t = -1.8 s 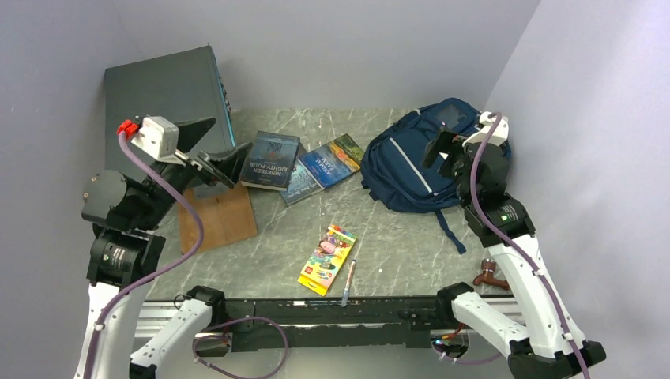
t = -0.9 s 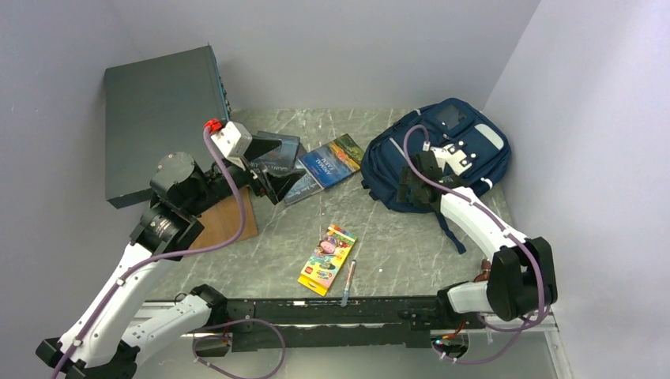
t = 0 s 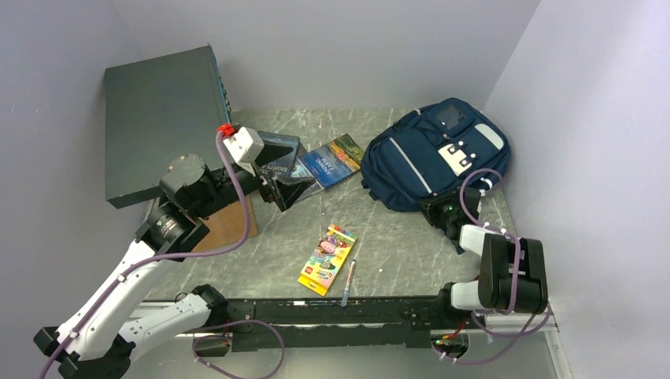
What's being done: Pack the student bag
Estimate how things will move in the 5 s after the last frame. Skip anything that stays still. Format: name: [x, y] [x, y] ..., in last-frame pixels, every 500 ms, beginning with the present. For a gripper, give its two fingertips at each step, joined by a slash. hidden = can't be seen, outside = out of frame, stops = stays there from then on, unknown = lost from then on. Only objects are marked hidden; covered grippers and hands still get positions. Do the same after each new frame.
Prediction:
navy blue backpack: [434, 155] [434, 165] [436, 174] [436, 174] [436, 174] [436, 174] [436, 174] [436, 174] [437, 181] [432, 189] [431, 191]
robot's left gripper: [293, 149]/[314, 177] [302, 152]/[324, 177] [305, 154]/[327, 178] [307, 157]/[328, 183] [310, 160]/[332, 188] [311, 165]/[335, 195] [301, 158]/[329, 186] [285, 154]/[317, 176] [263, 146]/[299, 162] [268, 149]/[303, 163] [315, 161]/[340, 176]
robot's right gripper: [420, 202]/[421, 208] [424, 208]/[425, 208] [452, 197]/[468, 209] [379, 186]/[406, 188] [415, 192]/[442, 202] [413, 201]/[441, 212] [391, 210]/[419, 215] [366, 184]/[392, 176] [376, 199]/[377, 199] [383, 221]/[383, 221] [388, 219]/[388, 219]

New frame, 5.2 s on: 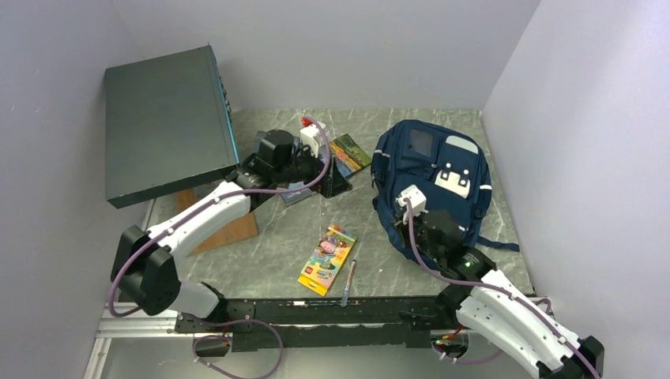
navy blue backpack: [431, 192] [432, 192] [433, 192] [435, 192] [434, 191] [425, 185] [421, 182] stops
robot's left gripper: [333, 174]/[351, 186] [352, 189]/[364, 206] [367, 181]/[377, 199] [376, 181]/[381, 194] [380, 187]/[380, 187] [367, 187]/[367, 187] [364, 192]/[365, 193] [359, 200]/[367, 208] [343, 175]/[357, 183] [363, 175]/[369, 181] [366, 179]/[371, 184]

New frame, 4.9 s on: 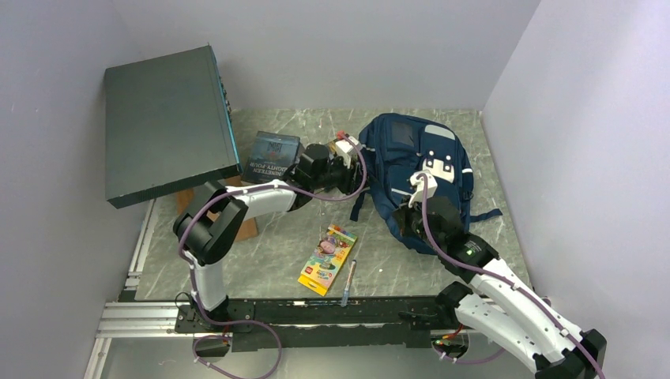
navy blue backpack: [417, 182] [417, 183] [418, 184] [420, 184] [420, 186] [417, 195] [415, 199] stops
robot's left gripper: [365, 179]/[371, 184] [364, 182]/[364, 182] [363, 189]/[364, 190] [352, 164]/[373, 154] [368, 169]/[372, 166] [369, 174]/[369, 174] [369, 179]/[369, 179] [369, 182]/[369, 182] [372, 182]/[372, 182] stops
robot's right gripper: [394, 212]/[394, 212] [394, 212]/[394, 212] [391, 214]/[391, 214] [398, 212]/[398, 212] [400, 219]/[401, 218] [393, 216]/[407, 217] [345, 216]/[357, 218] [354, 209]/[366, 213] [361, 196]/[374, 202] [368, 193]/[380, 200] [381, 201]/[382, 201]

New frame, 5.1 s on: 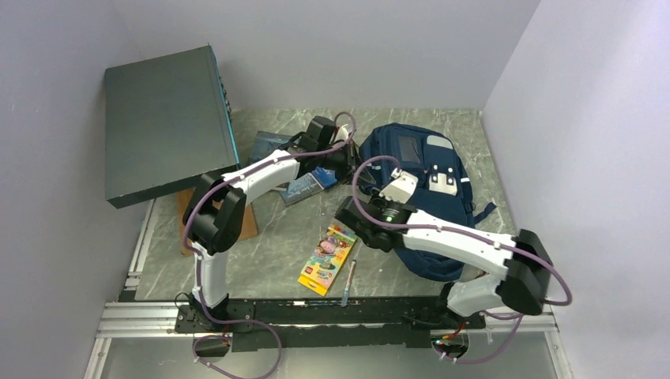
navy blue backpack: [419, 200] [414, 202] [402, 195] [397, 190] [394, 190] [393, 189] [393, 189] [392, 189] [387, 184] [380, 188] [374, 188]
robot's left gripper: [374, 183]/[374, 183] [365, 185]/[365, 185] [351, 175]/[351, 175] [343, 168]/[345, 167] [326, 165]/[346, 160] [336, 238]/[353, 226] [363, 217]/[369, 212] [361, 219]/[361, 219] [334, 191]/[334, 191] [318, 192]/[318, 192] [315, 199]/[330, 202]
robot's right gripper: [381, 204]/[382, 204] [373, 222]/[374, 223] [378, 241]/[379, 241] [378, 242]/[378, 242] [375, 236]/[376, 236] [373, 235]/[374, 235] [372, 236]/[372, 235] [371, 237]/[371, 237] [371, 241]/[372, 241] [405, 252]/[405, 252] [390, 239]/[391, 239]

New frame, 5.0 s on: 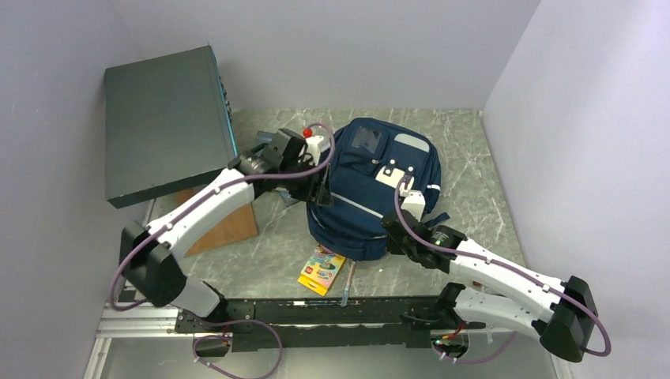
navy blue backpack: [374, 188] [374, 188] [374, 188] [373, 186] [371, 182] [369, 185] [367, 185] [376, 183] [385, 181] [400, 182] [418, 186]
robot's left gripper: [317, 199]/[332, 204] [347, 221]/[356, 238] [352, 232]/[358, 239] [344, 229]/[344, 229] [338, 223]/[338, 223] [326, 225]/[335, 231] [298, 179]/[319, 197] [264, 173]/[290, 189] [264, 175]/[290, 189] [284, 180]/[306, 194] [308, 177]/[330, 185]
robot's right gripper: [390, 239]/[391, 239] [389, 238]/[389, 238] [389, 237]/[390, 237] [395, 234]/[395, 234] [414, 224]/[414, 224] [398, 214]/[416, 218] [343, 226]/[362, 218] [324, 214]/[344, 203] [345, 205]/[347, 204] [395, 175]/[396, 175] [398, 197]/[399, 197]

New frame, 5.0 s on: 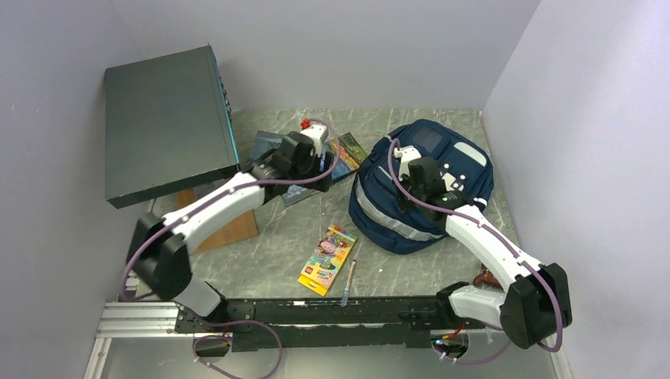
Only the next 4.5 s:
navy blue backpack: [420, 186] [425, 196] [429, 201] [436, 209] [440, 213] [442, 216] [442, 216] [442, 216] [439, 216] [432, 216]
blue book with landscape cover: [333, 161] [336, 159] [334, 159] [334, 159] [331, 159] [330, 158] hidden hidden hidden [358, 190]
robot's left gripper: [309, 175]/[331, 181] [299, 172]/[321, 182] [330, 167]/[339, 186] [336, 162]/[340, 180] [334, 168]/[334, 168] [326, 151]/[326, 151] [331, 197]/[331, 197] [343, 218]/[343, 218] [345, 218]/[348, 223] [331, 170]/[355, 201]
robot's right gripper: [399, 198]/[399, 198] [403, 208]/[403, 208] [409, 206]/[409, 206] [411, 213]/[411, 213] [413, 215]/[413, 215] [394, 205]/[416, 208] [374, 183]/[392, 201] [373, 188]/[387, 209] [365, 199]/[366, 200] [373, 185]/[374, 186]

